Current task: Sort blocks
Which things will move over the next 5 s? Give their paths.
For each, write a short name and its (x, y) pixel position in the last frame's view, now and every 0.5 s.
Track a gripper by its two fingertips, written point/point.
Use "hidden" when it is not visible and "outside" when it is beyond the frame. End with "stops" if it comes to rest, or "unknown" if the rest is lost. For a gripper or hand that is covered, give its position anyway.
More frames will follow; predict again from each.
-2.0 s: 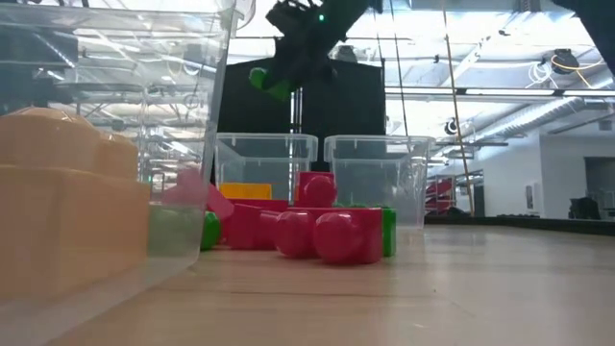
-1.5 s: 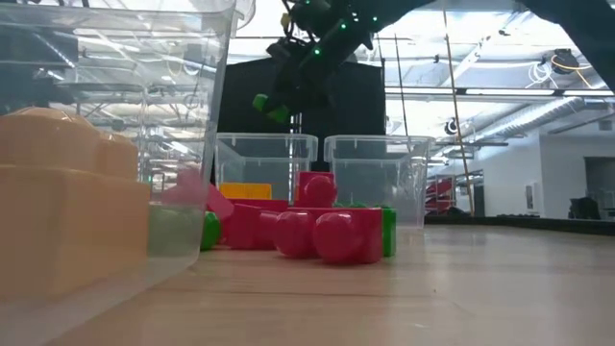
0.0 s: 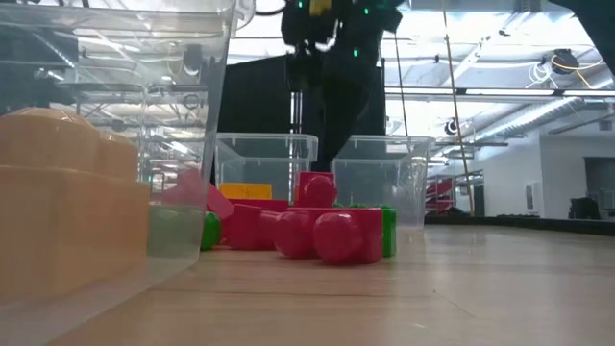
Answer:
long green block: (359, 221) (358, 221) (356, 221) (376, 224) (392, 226) (390, 225) (370, 187) (326, 104) (286, 73) hidden hidden
clear plastic bin: (379, 182) (382, 182) (387, 182) stops
robot's right gripper: (323, 158)/(323, 165) (303, 187)/(306, 186) (316, 207)/(321, 202) (334, 207)/(340, 205) (364, 190)/(370, 186) (397, 241)/(403, 233) (390, 226)/(394, 223) (311, 82)/(320, 92) (278, 87)/(285, 95) (266, 91)/(274, 98) (263, 39)/(273, 61)

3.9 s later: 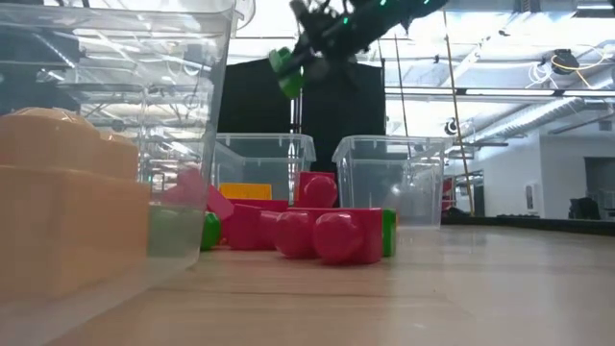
long green block: (286, 73) hidden hidden hidden hidden hidden (259, 199) stops
yellow block: (245, 196) (245, 196) (245, 196) (245, 196) (245, 195) (239, 193) (229, 192) stops
robot's right gripper: (278, 77)/(285, 85) (269, 94)/(276, 99) (259, 70)/(274, 87) (274, 61)/(277, 81) (258, 157)/(260, 165) (255, 188)/(261, 186) (252, 167)/(254, 171) (207, 134)/(223, 142) (203, 131)/(223, 144) (200, 129)/(234, 151) (210, 151)/(249, 166)

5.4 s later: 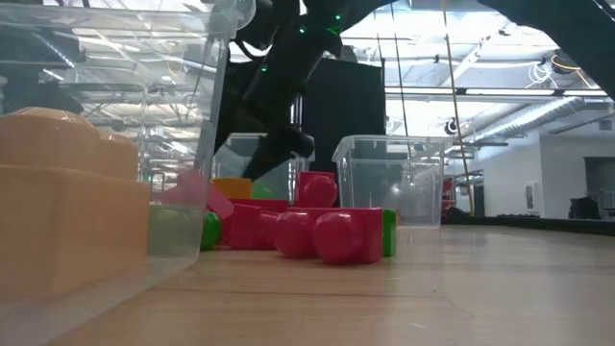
yellow block: (229, 192) (233, 192) (234, 192) (198, 135) (123, 29) hidden (12, 29) hidden hidden hidden hidden
robot's right gripper: (199, 166)/(241, 182) (210, 190)/(248, 202) (218, 191)/(237, 197) (196, 122)/(214, 132) (140, 18)/(153, 33) outside outside outside (341, 0)/(355, 11) (383, 144)/(409, 151) (342, 174)/(371, 189)

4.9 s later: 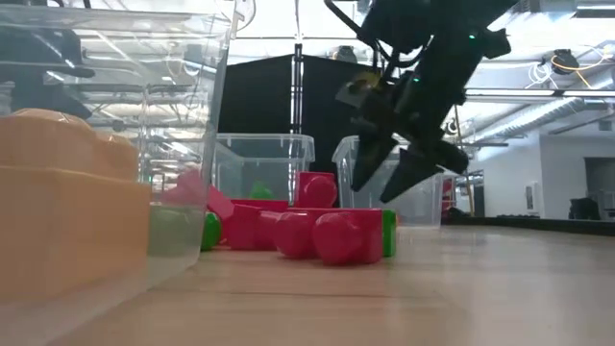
robot's right gripper: (353, 187)/(380, 199) (372, 185)/(409, 191) (356, 209)/(394, 211) (353, 231)/(392, 232) (354, 229)/(368, 230) (348, 225)/(348, 225) (323, 180)/(332, 183) (333, 189)/(333, 189) (323, 216)/(323, 216) (452, 204)/(452, 204) (436, 90)/(442, 101)

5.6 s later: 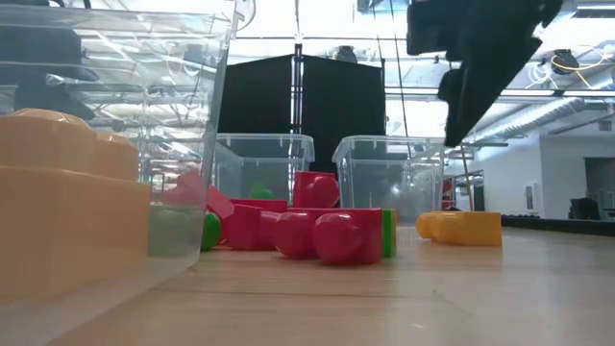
yellow block: (460, 228) (460, 228) (456, 228) (455, 227) (351, 108) (267, 13) hidden hidden (12, 240) stops
yellow two-stud block: (69, 208) (69, 208) (69, 208) (69, 208) (69, 208) (69, 208) (69, 208) (69, 208) (105, 210) stops
robot's right gripper: (460, 128)/(448, 147) (475, 183)/(447, 185) (479, 248)/(447, 233) (472, 256)/(449, 243) (395, 196)/(389, 192) outside outside outside outside (332, 48)/(326, 72) (326, 149)/(312, 159)

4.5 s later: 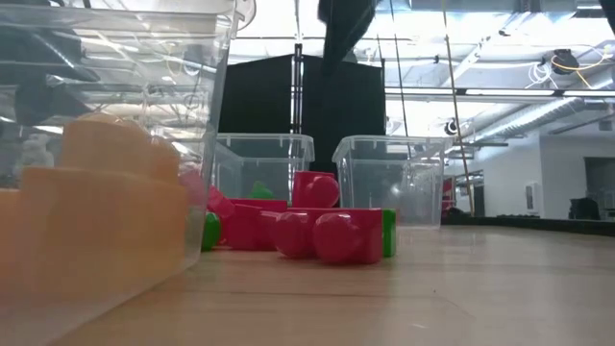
small red block: (315, 190) (315, 190) (315, 190) (321, 192) hidden hidden hidden hidden hidden (306, 144) (341, 72)
robot's right gripper: (332, 48)/(326, 72) (326, 149)/(312, 159) (312, 186)/(305, 189) (310, 197)/(307, 197) (297, 130)/(297, 131) (324, 51)/(324, 53) (332, 165)/(313, 164) (340, 226)/(302, 214) (345, 249)/(327, 244) (298, 151)/(289, 153) (333, 75)/(331, 77)

